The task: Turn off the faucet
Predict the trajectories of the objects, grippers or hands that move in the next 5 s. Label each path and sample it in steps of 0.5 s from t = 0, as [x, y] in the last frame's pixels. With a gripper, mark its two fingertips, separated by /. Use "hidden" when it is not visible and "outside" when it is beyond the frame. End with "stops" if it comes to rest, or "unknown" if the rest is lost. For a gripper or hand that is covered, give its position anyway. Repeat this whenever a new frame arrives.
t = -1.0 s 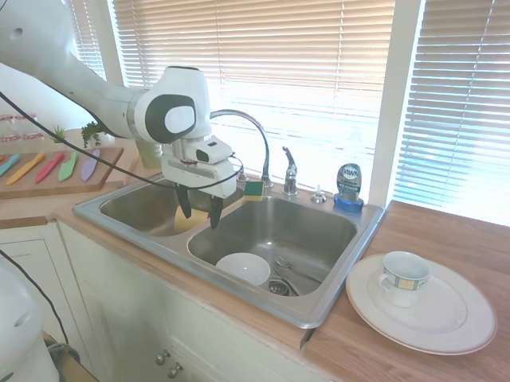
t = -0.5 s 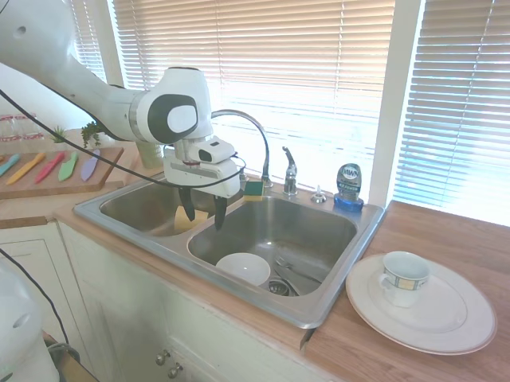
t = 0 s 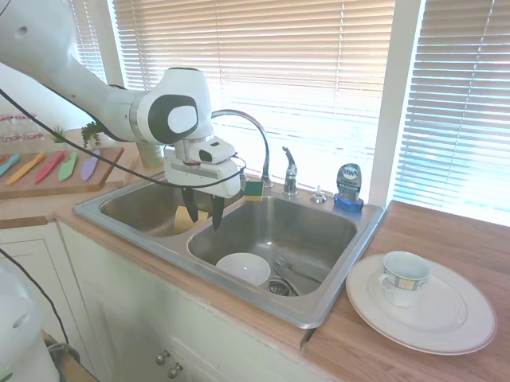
chrome faucet handle: [290, 161] [290, 161] [290, 161] [290, 161] [290, 161] [290, 161] [290, 162] [289, 166] [287, 170] stops
gripper: [218, 225]/[197, 218] [213, 223]/[202, 220] [225, 199]/[222, 199] [254, 170]/[254, 170] [270, 144]/[270, 144] [284, 140]/[284, 140] [288, 149]/[288, 149] [287, 153]/[287, 153] [285, 161]/[285, 161] [280, 162]/[280, 162] [257, 190]/[257, 190]

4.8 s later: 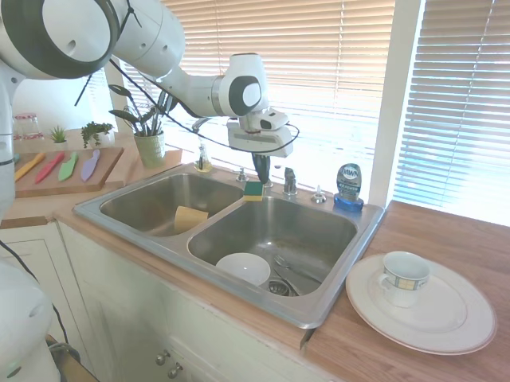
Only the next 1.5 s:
gripper: [265, 178]/[265, 178] [242, 200]/[242, 200] [218, 211]/[218, 211] [200, 223]/[200, 223]

